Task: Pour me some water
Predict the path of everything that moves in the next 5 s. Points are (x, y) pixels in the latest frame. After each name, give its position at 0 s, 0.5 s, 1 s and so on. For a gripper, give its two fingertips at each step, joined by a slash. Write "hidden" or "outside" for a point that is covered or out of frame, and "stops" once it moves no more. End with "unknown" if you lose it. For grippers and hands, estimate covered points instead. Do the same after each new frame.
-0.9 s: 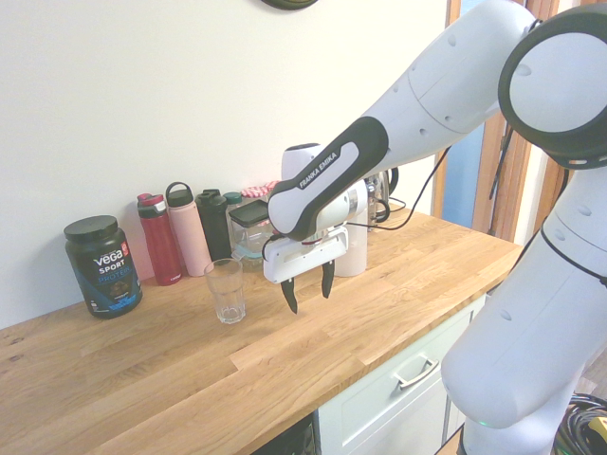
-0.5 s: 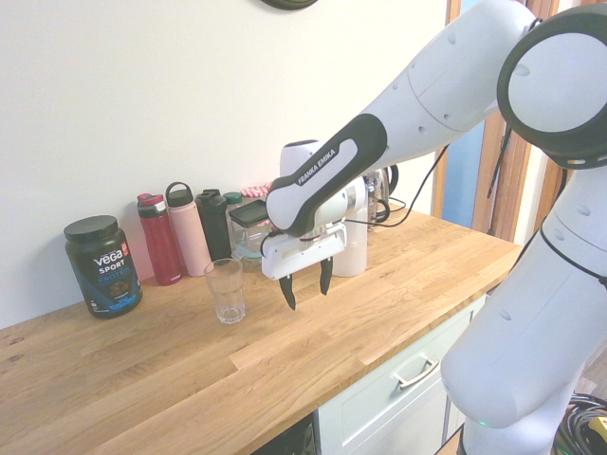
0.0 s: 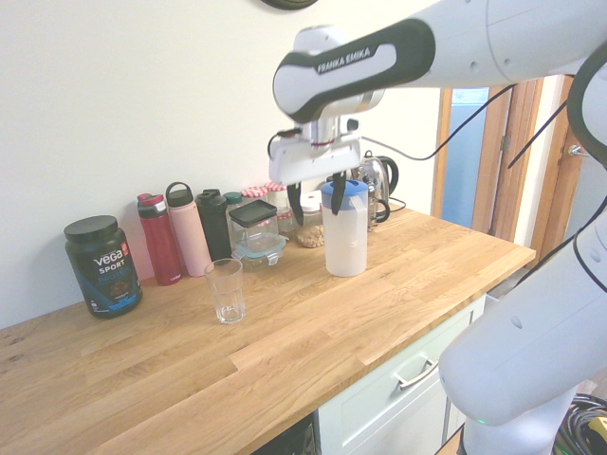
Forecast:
translucent pitcher with blue lid: (345, 228) (345, 228) (345, 228) (345, 228) (344, 228) (339, 228) (337, 220) (319, 200) (288, 199) (285, 216) (283, 233)
robot gripper: (302, 227)/(335, 215) (342, 195)/(377, 187) (346, 204)/(375, 196) (347, 215)/(371, 208) (348, 223)/(367, 215) (347, 223)/(363, 213) (348, 214)/(361, 202) (336, 191)/(346, 184) (309, 187)/(316, 183) (303, 198)/(308, 195) (297, 210)/(301, 206)

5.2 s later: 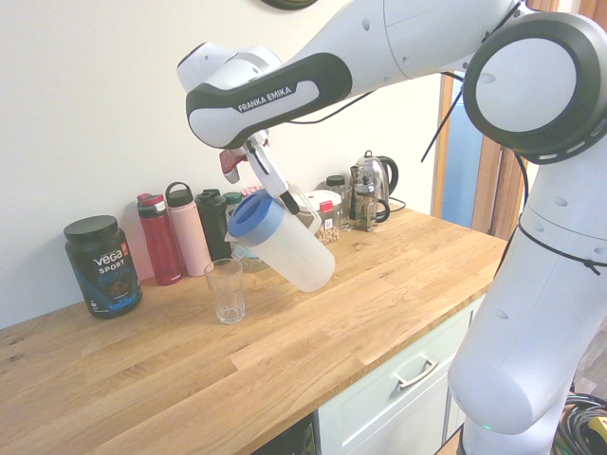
translucent pitcher with blue lid: (282, 240) (286, 241) (281, 242) (286, 229) (293, 215) (306, 203) (331, 203) (344, 206) (345, 213) (350, 226) (352, 230)
robot gripper: (294, 214)/(298, 210) (293, 214)/(298, 210) (285, 215)/(289, 211) (294, 204)/(299, 200) (307, 191)/(311, 188) (325, 182)/(329, 178) (349, 189)/(356, 183) (358, 199)/(368, 191) (357, 211)/(370, 200) (363, 221)/(375, 211) (367, 224)/(382, 220)

